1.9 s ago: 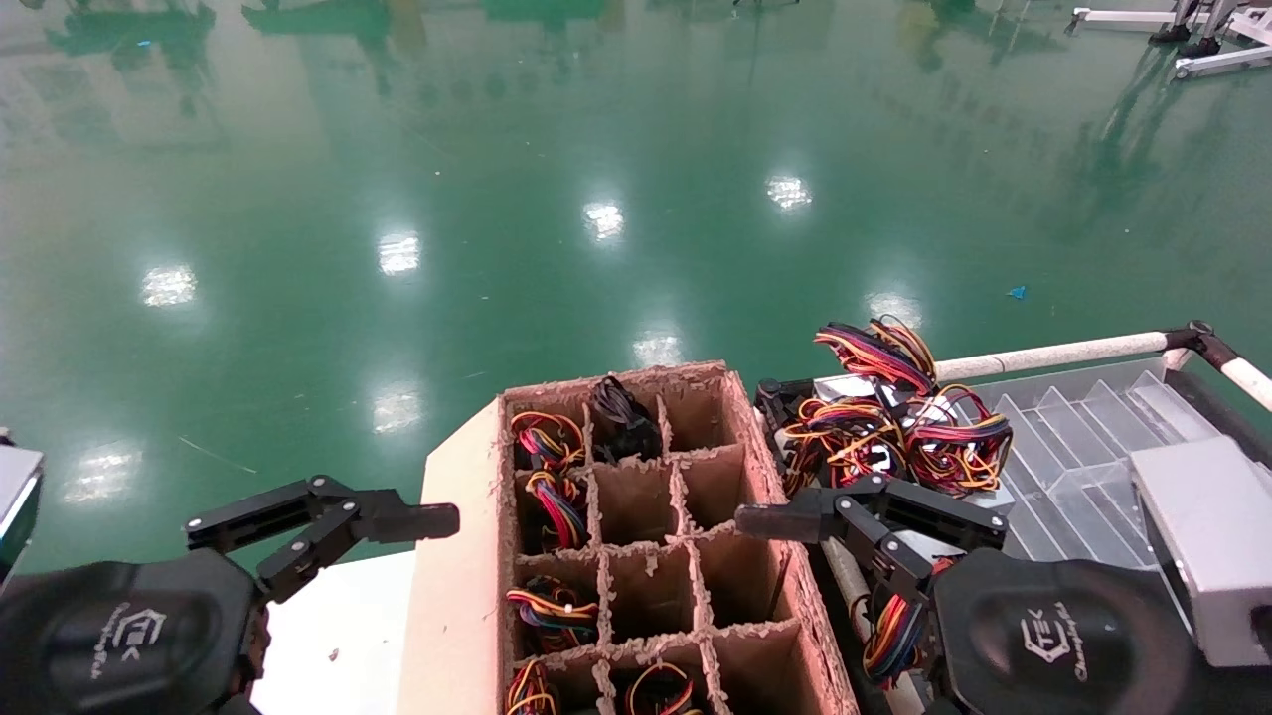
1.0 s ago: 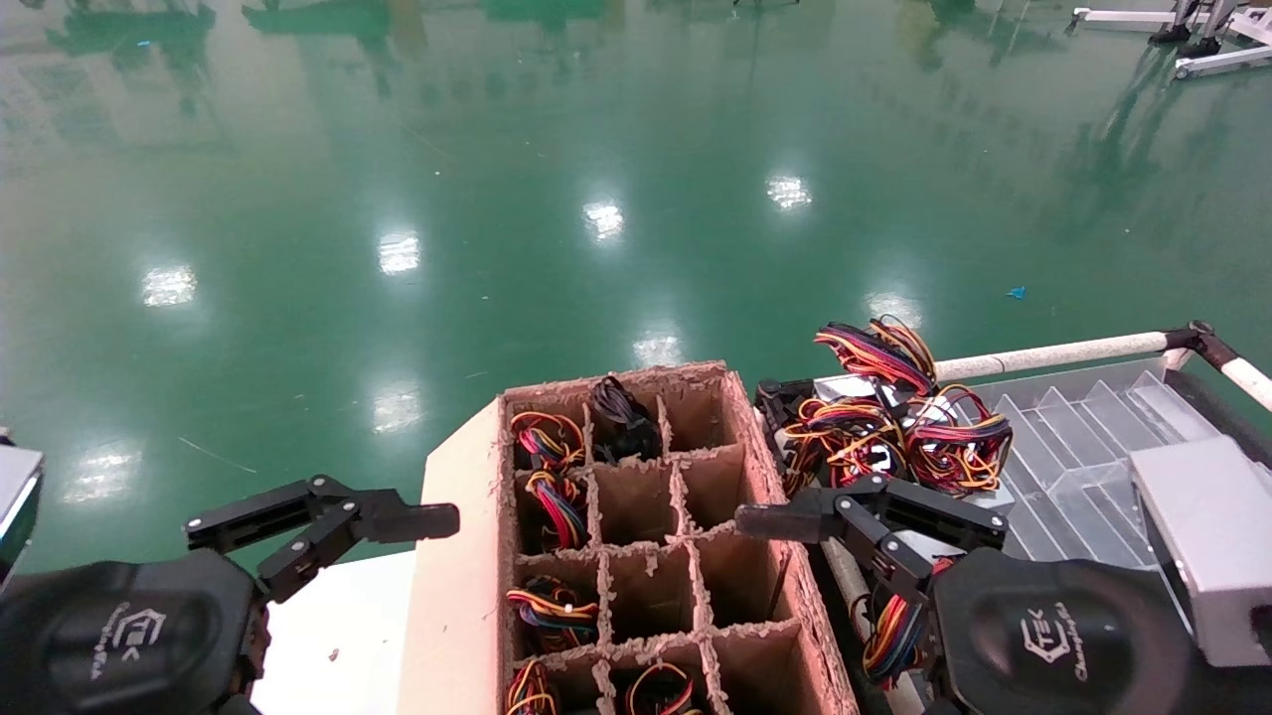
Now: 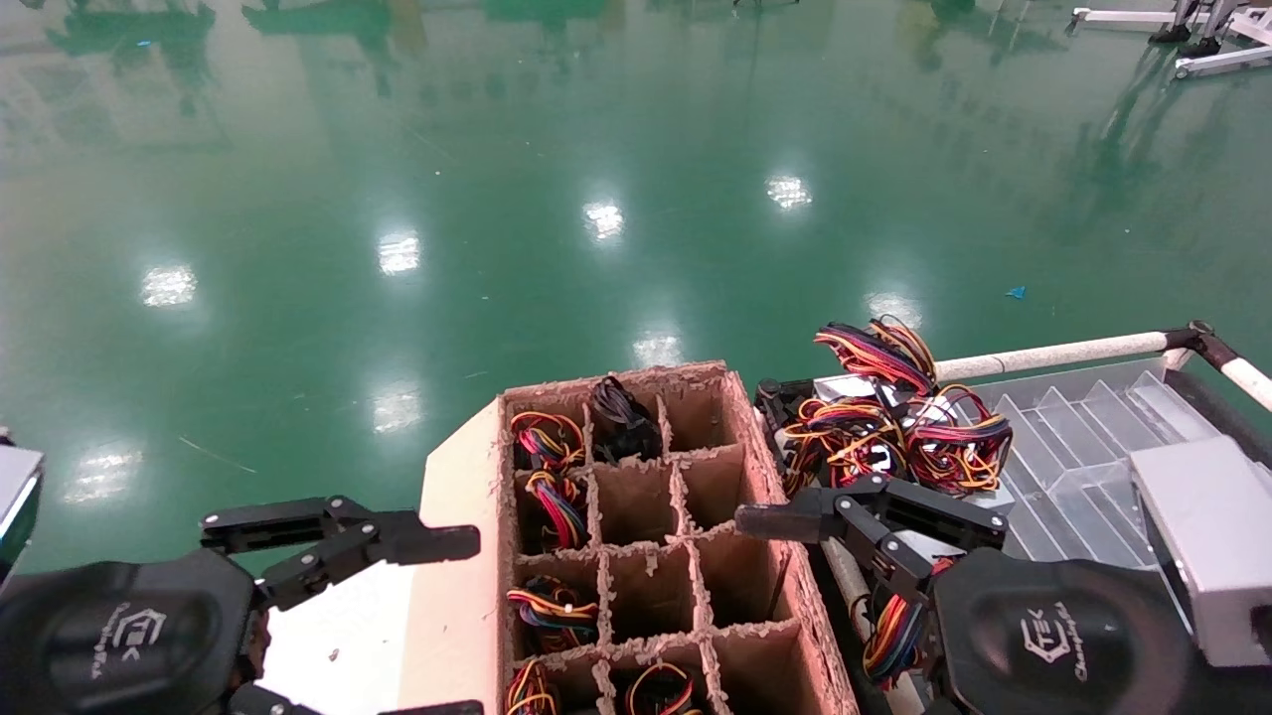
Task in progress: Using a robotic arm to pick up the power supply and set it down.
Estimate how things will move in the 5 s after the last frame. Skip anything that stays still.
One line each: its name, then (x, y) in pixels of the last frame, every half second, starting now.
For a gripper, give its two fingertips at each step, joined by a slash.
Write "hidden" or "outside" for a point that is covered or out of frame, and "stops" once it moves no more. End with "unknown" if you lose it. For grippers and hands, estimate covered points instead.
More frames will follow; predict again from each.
grey power supply with coloured cables: (660, 697) (660, 697) (660, 697) (660, 697) (661, 698) (664, 700) (666, 701) (657, 691) (698, 583) (751, 450) (979, 398)
robot's left gripper: outside/(471, 537) (489, 658)/(489, 576) (494, 625)/(494, 604) (494, 620)/(494, 609) (494, 620)/(494, 609) (494, 620)/(494, 608) (493, 638)/(493, 592) (480, 690)/(480, 553) outside/(462, 526) outside/(455, 519) outside/(455, 519)
robot's right gripper: outside/(750, 568) outside/(736, 615) outside/(714, 663) outside/(687, 649) outside/(690, 669) outside/(697, 697) outside (706, 682)/(706, 675) (719, 541)/(720, 533) (823, 367)/(823, 359) (1073, 236)/(1076, 227)

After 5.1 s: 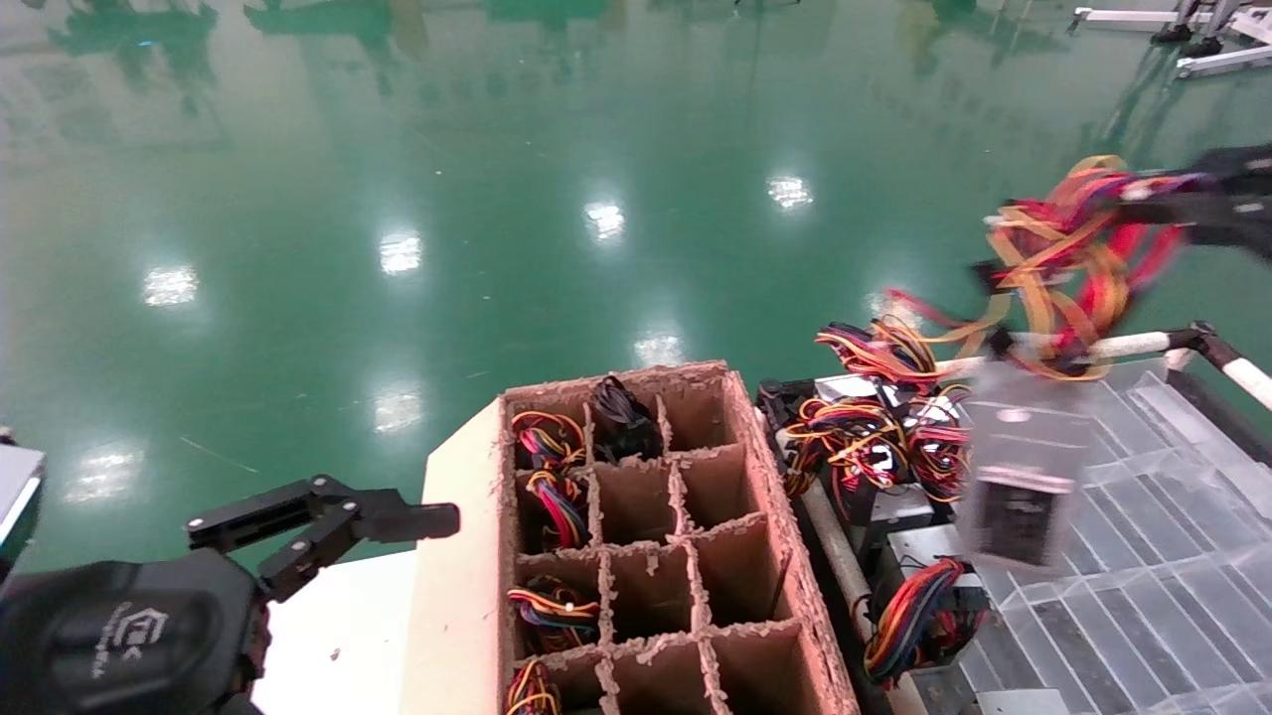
grey power supply with coloured cables: (1033, 391) (1161, 308) (1190, 465) (1085, 528) (1059, 588) (1057, 596) (1041, 576) (1030, 580) (1039, 606) stops
robot's right gripper: (1130, 212)/(1133, 203) outside (1270, 361)/(1270, 354) (1200, 461)/(1197, 455) (1156, 518)/(1151, 512) (1149, 528)/(1145, 521) (1126, 518)/(1121, 512) (1115, 538)/(1111, 532) (1129, 552)/(1124, 546) (1108, 537)/(1104, 531) (1103, 536)/(1096, 523)

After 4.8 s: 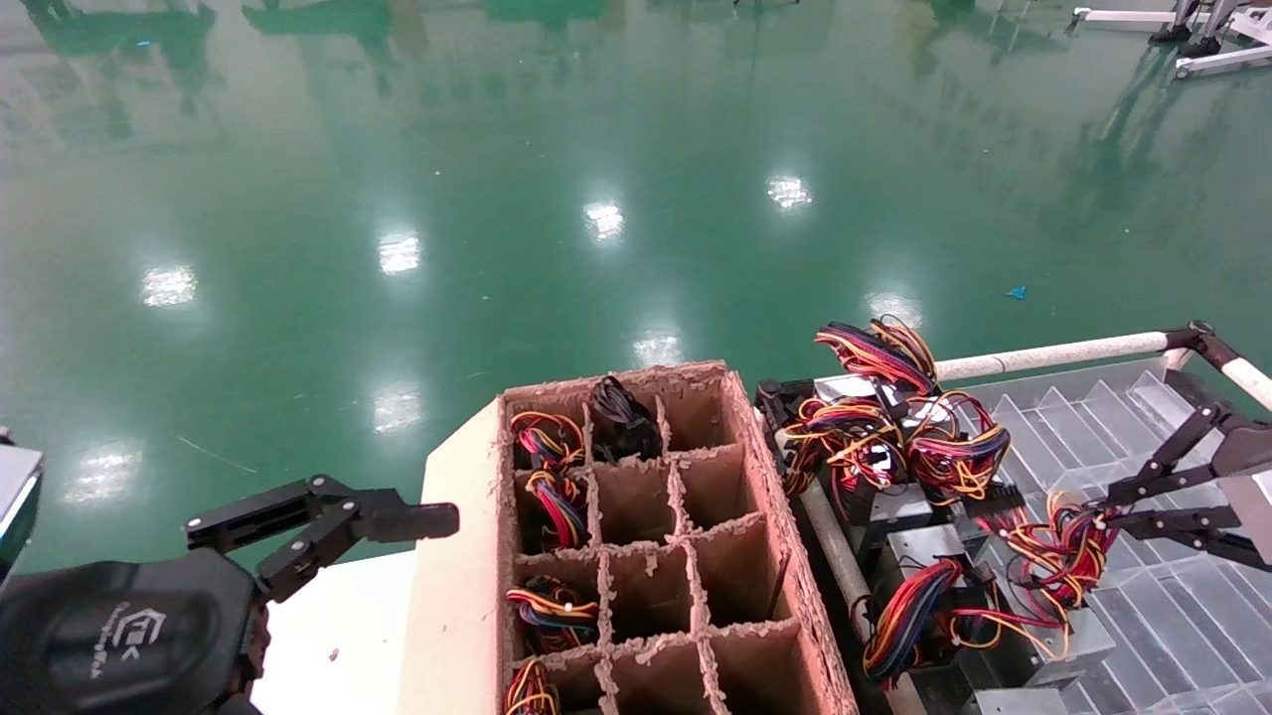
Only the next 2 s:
robot's right gripper: (1102, 534)/(1097, 527) (1107, 530)/(1091, 501) (1029, 527)/(1004, 453) (890, 589)/(869, 475) (797, 646)/(785, 507)

